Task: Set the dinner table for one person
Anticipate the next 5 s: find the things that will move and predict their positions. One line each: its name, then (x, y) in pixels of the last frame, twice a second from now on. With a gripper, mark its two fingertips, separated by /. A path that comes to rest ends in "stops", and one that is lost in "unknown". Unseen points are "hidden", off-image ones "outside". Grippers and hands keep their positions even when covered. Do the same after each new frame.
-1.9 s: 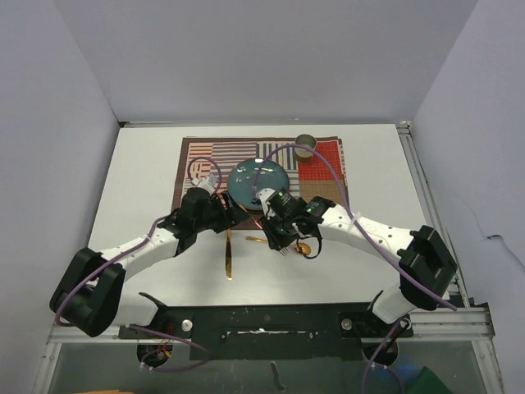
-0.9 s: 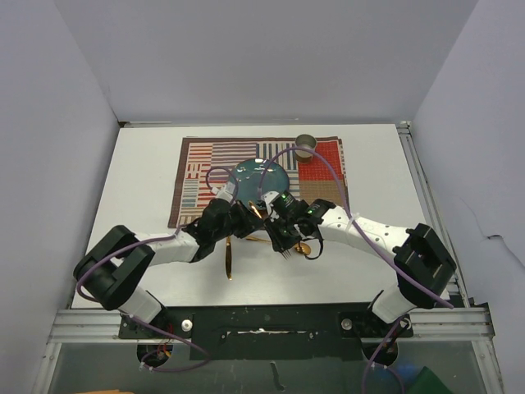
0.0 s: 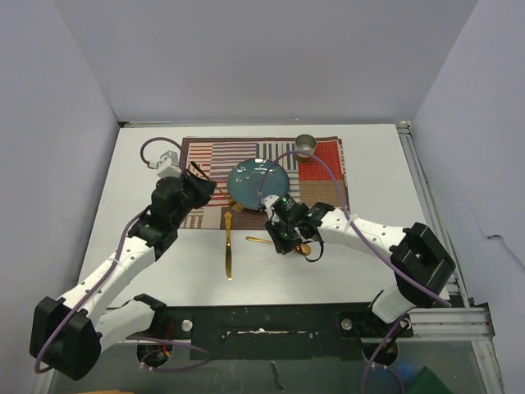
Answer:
gold fork: (216, 187) (201, 185) (198, 152) (202, 150) (201, 176) (201, 202) (200, 214) stops
robot's left gripper: (213, 183)/(215, 182) (200, 184)/(202, 183) (197, 145)/(199, 145) (201, 146)/(203, 146) (202, 176)/(203, 176) (192, 173)/(211, 174) (191, 169)/(211, 166) (193, 182)/(214, 180) (196, 197)/(211, 197) (200, 206)/(210, 206) (202, 205)/(204, 205)
robot's right gripper: (277, 251)/(280, 249) (280, 254)/(283, 252) (291, 249)/(294, 247) (292, 253)/(296, 251) (291, 248)/(295, 245) (295, 256)/(299, 253) (294, 256)/(298, 253) (285, 250)/(289, 247) (284, 252)/(288, 249) stops

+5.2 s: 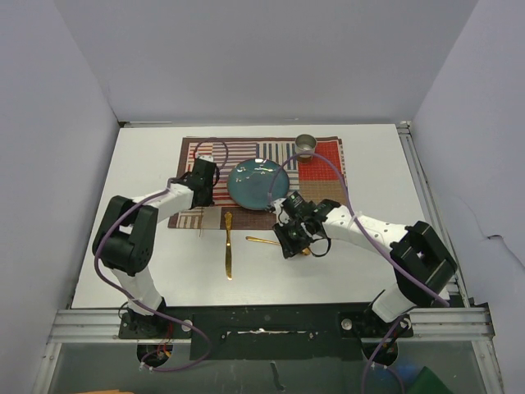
gold fork: (203, 212) (203, 192) (203, 188) stops
gold knife: (228, 246) (228, 246) (228, 246) (228, 246) (228, 246) (228, 246) (228, 246) (222, 246) (216, 246) stops
robot's left gripper: (201, 200)/(203, 200) (206, 182)/(208, 182) (199, 179)/(201, 179) (192, 177)/(205, 178) (196, 167)/(200, 167) (194, 191)/(196, 190) stops
robot's right gripper: (285, 257)/(289, 254) (286, 261)/(291, 258) (287, 265)/(291, 263) (280, 267)/(284, 264) (283, 256)/(284, 255) (244, 244)/(246, 243) (218, 236)/(231, 229) (218, 238)/(229, 232) (222, 242)/(223, 241) (232, 248)/(234, 247) (237, 237)/(239, 235)

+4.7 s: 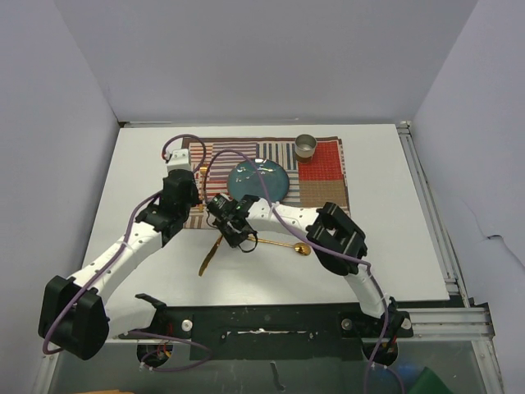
gold spoon: (280, 245) (280, 245) (280, 245) (283, 247) (286, 249) (289, 249) (299, 209) (306, 181) hidden hidden (292, 168)
robot's left gripper: (189, 188)/(192, 188) (191, 191)/(193, 191) (194, 196)/(196, 196) (195, 197)/(197, 196) (195, 198)/(197, 197) (207, 200)/(209, 200) (250, 210)/(252, 210) (275, 217)/(276, 217) (275, 219)/(276, 219) (274, 218)/(275, 218) (271, 217)/(272, 217)
robot's right gripper: (234, 244)/(236, 243) (240, 239)/(242, 237) (261, 240)/(273, 232) (283, 249)/(286, 247) (286, 254)/(288, 252) (288, 249)/(291, 247) (295, 210)/(297, 209) (308, 167)/(311, 166) (313, 170)/(315, 169) (304, 174)/(306, 173) (294, 169)/(296, 168)

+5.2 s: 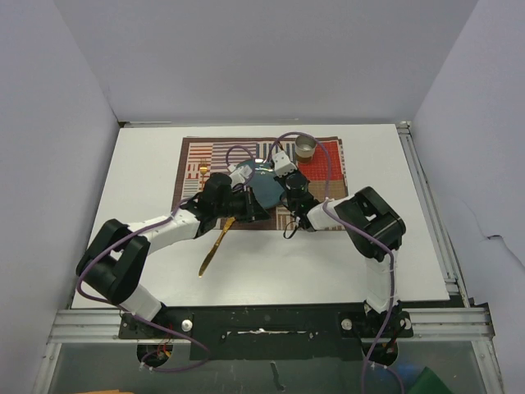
gold spoon: (292, 168) (291, 167) hidden hidden hidden (299, 175) (298, 174) (296, 180) (295, 184) (295, 187) hidden
robot's left gripper: (270, 217)/(271, 216) (267, 216)/(269, 215) (267, 216)/(269, 216) (266, 213)/(268, 213) (267, 214)/(268, 214) (266, 217)/(267, 217) (266, 219)/(268, 219) (267, 218)/(268, 217) (266, 217)/(267, 217) (245, 201)/(246, 200) (242, 204)/(243, 203)
robot's right gripper: (293, 167)/(295, 166) (294, 167)/(296, 166) (299, 169)/(301, 169) (308, 195)/(310, 194) (305, 171)/(307, 170) (302, 175)/(304, 174) (296, 176)/(318, 166) (297, 173)/(326, 165) (290, 179)/(318, 172) (287, 215)/(312, 207) (288, 203)/(305, 197)

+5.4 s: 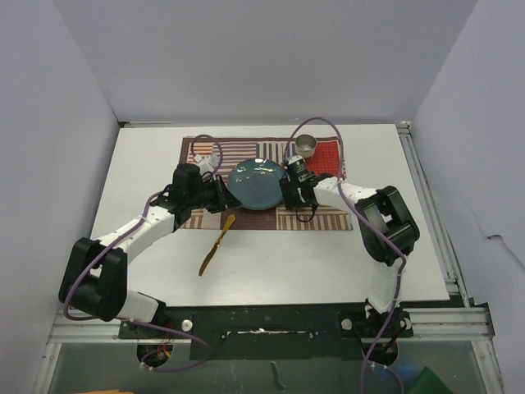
gold spoon: hidden hidden hidden hidden (314, 227) (287, 236) (277, 238) (278, 234) stops
robot's left gripper: (241, 204)/(242, 203) (241, 206)/(242, 205) (242, 205)/(243, 204) (243, 204)/(244, 203) (243, 204)/(245, 204) (245, 205)/(246, 204) (264, 218)/(266, 218) (266, 214)/(267, 214) (268, 212)/(269, 212) (304, 242)/(305, 242) (308, 244)/(309, 244)
robot's right gripper: (290, 205)/(304, 201) (299, 202)/(302, 202) (309, 213)/(312, 212) (313, 216)/(316, 216) (308, 244)/(310, 243) (292, 256)/(294, 255) (282, 250)/(284, 249) (282, 248)/(284, 248) (278, 234)/(279, 234) (268, 215)/(270, 215) (273, 211)/(275, 211)

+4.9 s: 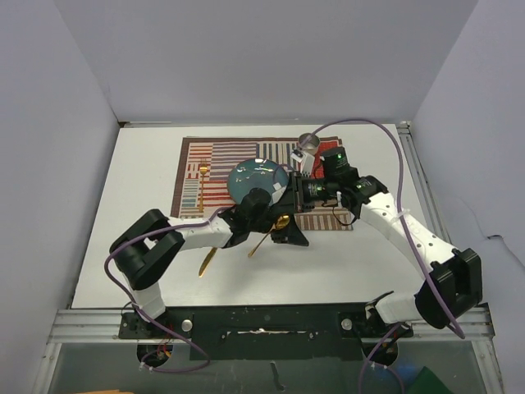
gold spoon: (270, 235) (299, 240) (330, 247) (350, 257) (358, 263) (359, 263) (361, 263) (361, 262) (360, 261) (363, 263) (365, 264)
robot's left gripper: (308, 243)/(309, 243) (309, 248)/(310, 248) (309, 250)/(310, 250) (309, 251)/(310, 251) (288, 223)/(289, 223) (280, 221)/(281, 221) (274, 225)/(275, 224) (274, 224)/(275, 224) (274, 224)/(275, 224) (272, 228)/(274, 228) (273, 230)/(275, 230)
robot's right gripper: (272, 211)/(274, 211) (299, 192)/(301, 192) (311, 198)/(313, 198) (309, 206)/(311, 207) (316, 250)/(341, 249) (319, 255)/(343, 256) (334, 258)/(339, 257) (328, 247)/(335, 247) (325, 250)/(347, 247) (339, 248)/(342, 247) (328, 232)/(330, 232)

